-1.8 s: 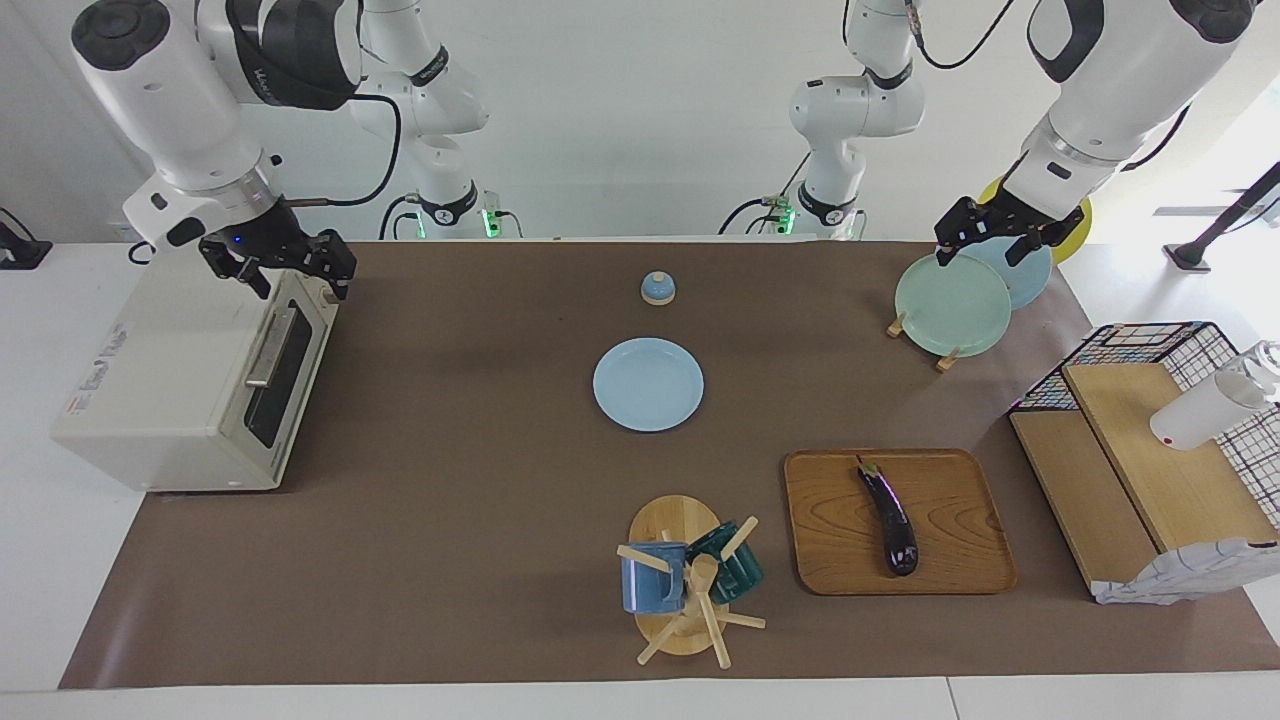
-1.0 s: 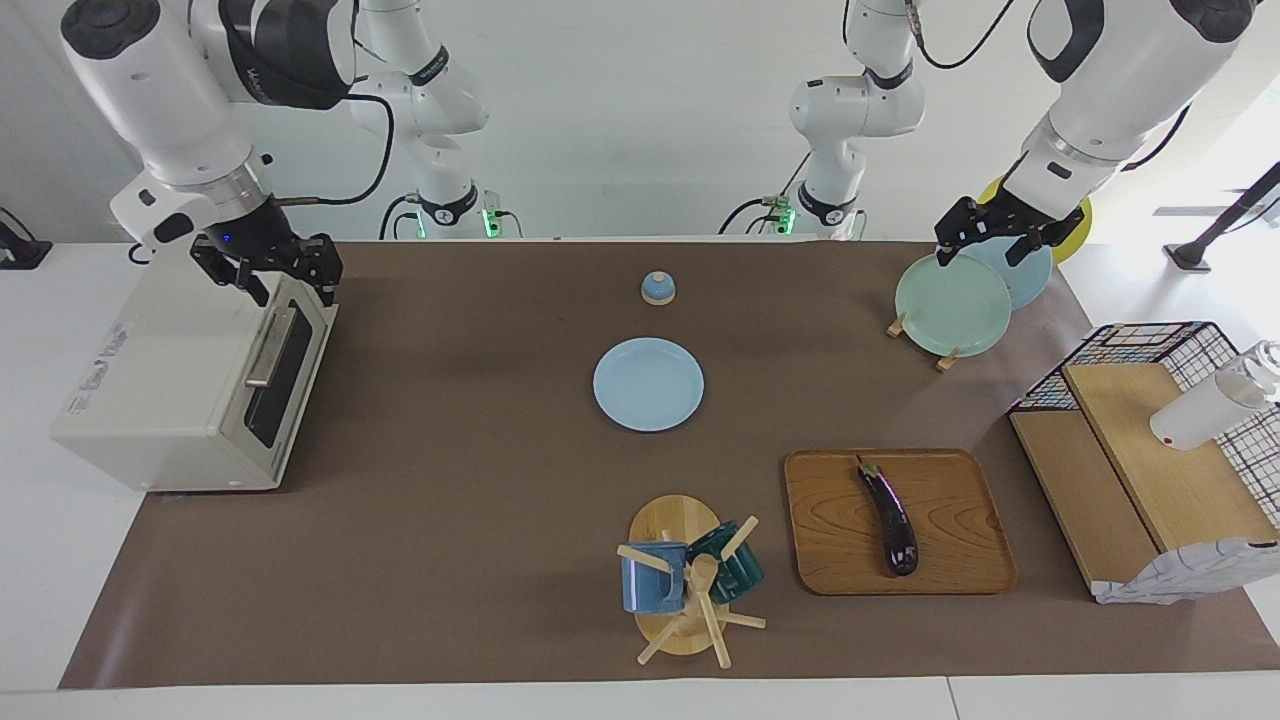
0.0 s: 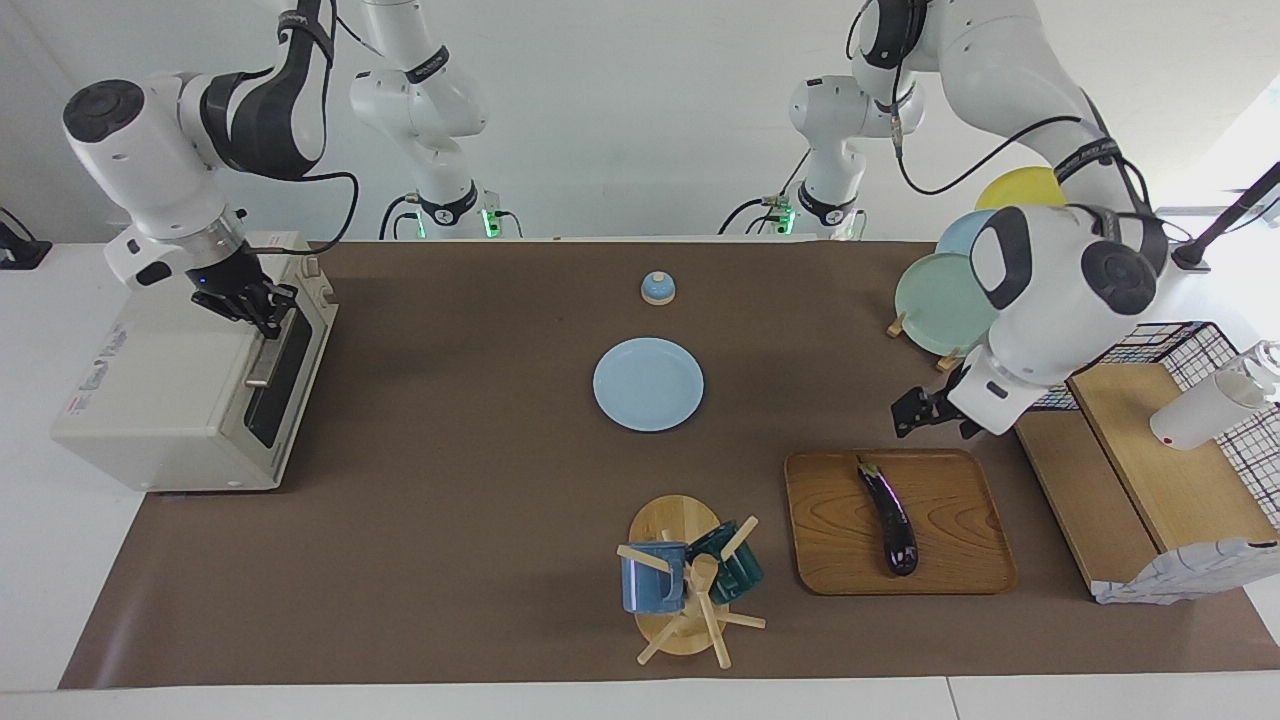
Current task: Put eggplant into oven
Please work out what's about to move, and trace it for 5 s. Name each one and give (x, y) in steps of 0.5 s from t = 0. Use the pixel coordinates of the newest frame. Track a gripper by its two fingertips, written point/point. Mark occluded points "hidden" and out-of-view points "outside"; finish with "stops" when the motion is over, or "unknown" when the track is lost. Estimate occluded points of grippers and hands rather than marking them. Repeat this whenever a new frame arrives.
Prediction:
purple eggplant: (892, 520) (892, 520) (892, 520) (891, 519) (879, 479) (811, 392) (699, 363) (659, 369) (654, 370) (667, 372) (670, 372)
oven door with glass window: (286, 374) (287, 375) (296, 380) (315, 390) (332, 400) (345, 404) stops
robot's left gripper: (905, 432)/(966, 432) (880, 521)/(939, 521) (867, 532)/(924, 532) (874, 536)/(916, 536) (887, 508)/(911, 507) (798, 393)/(823, 391) (690, 382)/(713, 383) (645, 387)/(667, 388) (644, 388)/(666, 389) (668, 379)/(721, 379) (836, 365)/(895, 365)
robot's right gripper: (272, 334)/(273, 334) (272, 339)/(272, 339) (313, 350)/(314, 350) (367, 379)/(367, 379) (391, 397)/(391, 397) (404, 412)/(405, 412) (406, 413)/(407, 413) (435, 414)/(435, 414) (427, 418)/(460, 412) (425, 413)/(482, 401) (462, 399)/(520, 387)

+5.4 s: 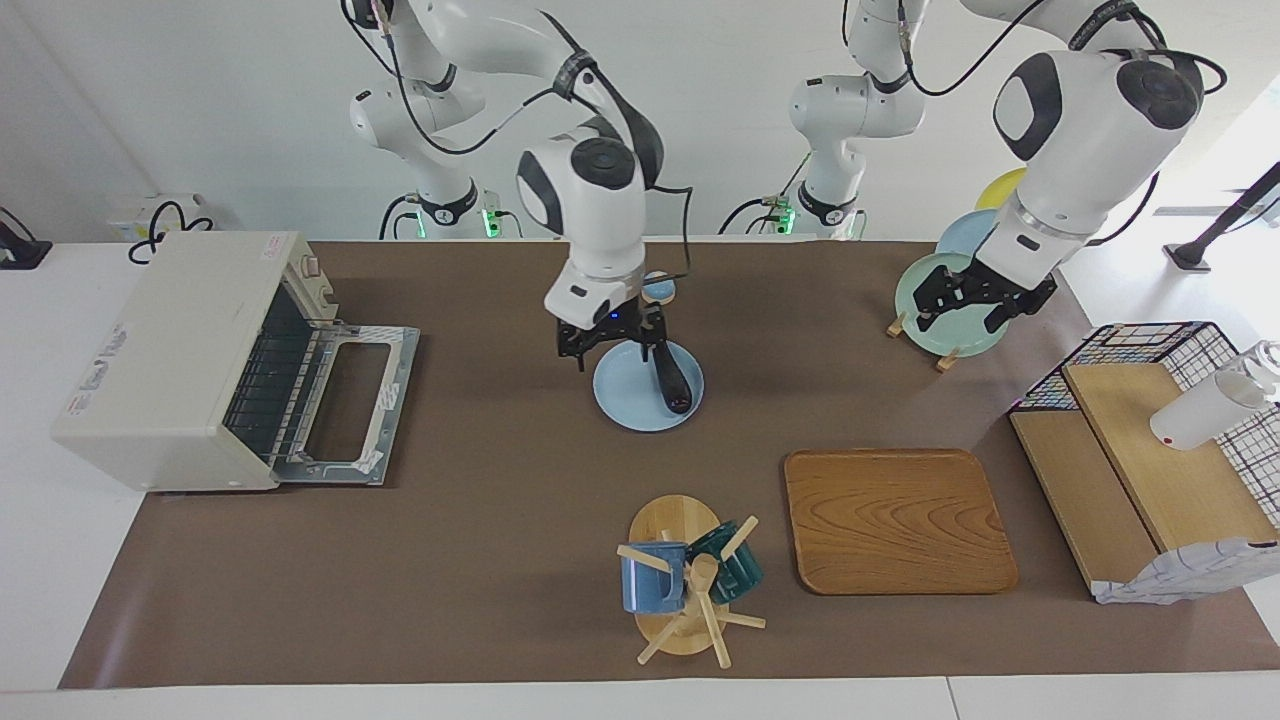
purple eggplant: (670, 372) (667, 372) (667, 372) (667, 371) (661, 370) (581, 372) (396, 404) (328, 400) (281, 392) (275, 382) (286, 374)
light blue plate: (648, 384) (648, 384) (648, 384) (646, 385) (639, 386) (557, 385) (400, 402) (332, 398) (285, 388) (276, 382) (276, 381)
robot's left gripper: (926, 328)/(989, 328) (924, 267)/(990, 268) (929, 278)/(995, 279) stops
robot's right gripper: (580, 369)/(638, 361) (682, 373)/(734, 367) (694, 380)/(728, 377) (696, 384)/(714, 383) (689, 381)/(690, 381) (609, 381)/(610, 381) (458, 394)/(460, 394) (396, 392)/(398, 392) (338, 377)/(340, 377) (325, 374)/(327, 374) (327, 373)/(353, 372)

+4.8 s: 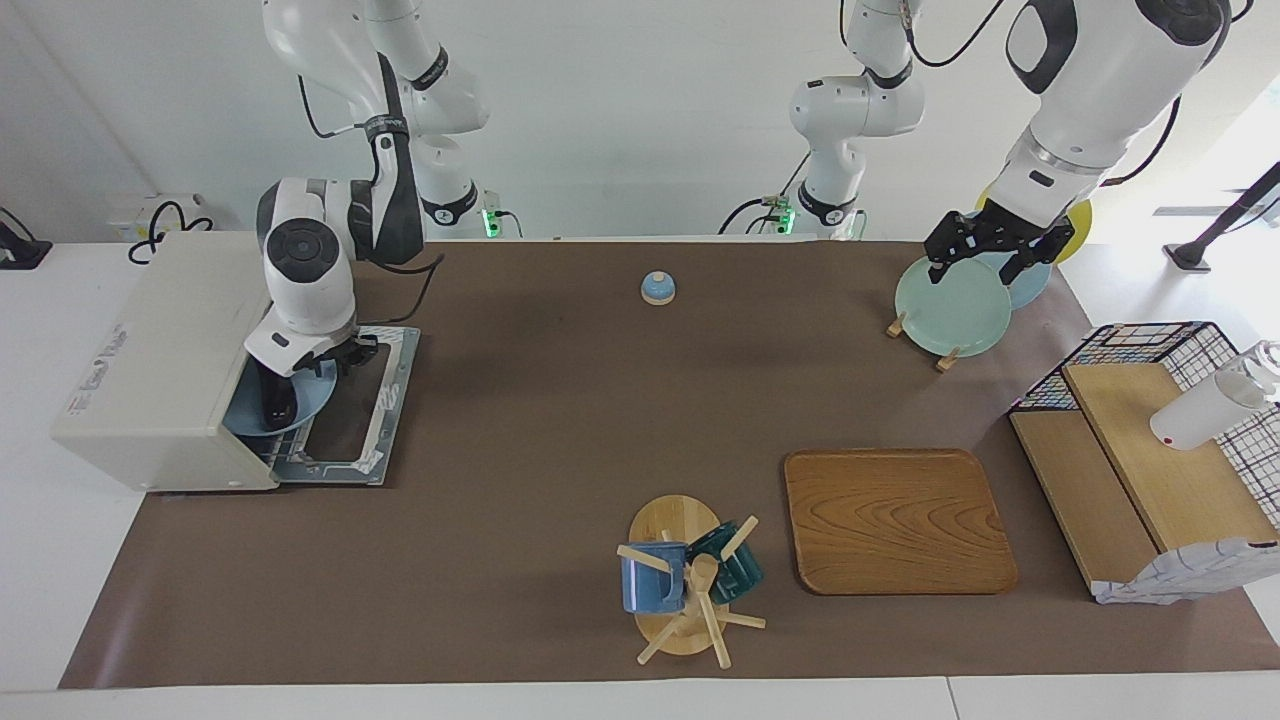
purple eggplant: (276, 376) (301, 370) (304, 370) (304, 370) (304, 370) (300, 369) (282, 362) hidden hidden hidden hidden
light blue plate: (272, 380) (282, 384) (282, 384) (282, 384) (282, 384) (279, 383) (265, 378) (238, 377) (226, 376) stops
oven door with glass window: (350, 404) (350, 404) (350, 404) (350, 404) (350, 404) (346, 403) (327, 398) (298, 381) (286, 374) stops
robot's right gripper: (319, 373)/(342, 371) (342, 374)/(368, 372) (397, 386)/(398, 386) (415, 406)/(416, 406) (412, 405)/(413, 405) (407, 406)/(407, 406) (378, 388)/(379, 388) (276, 351)/(277, 351) (274, 347)/(275, 347) (293, 312)/(305, 310) (277, 302)/(341, 294)

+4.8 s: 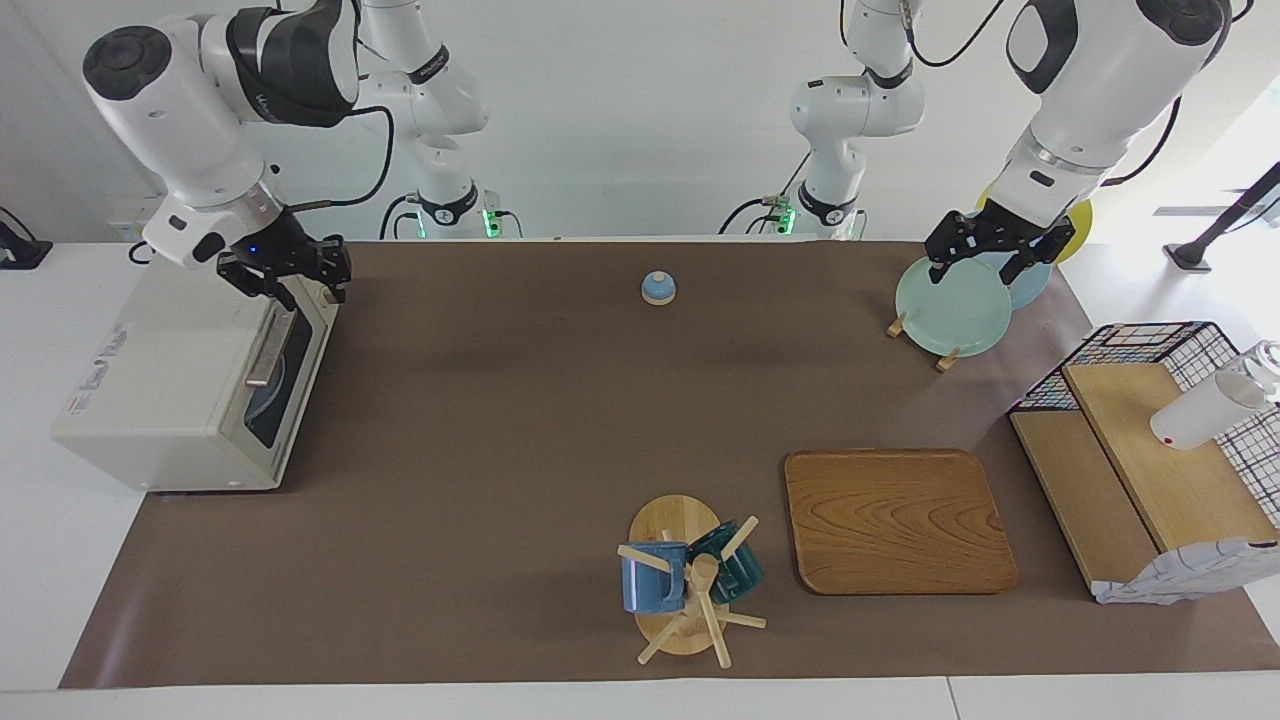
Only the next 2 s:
robot's right gripper: (292, 306)/(338, 298) (286, 307)/(355, 297) (295, 308)/(365, 298) (281, 303)/(352, 296) (280, 293)/(351, 286)

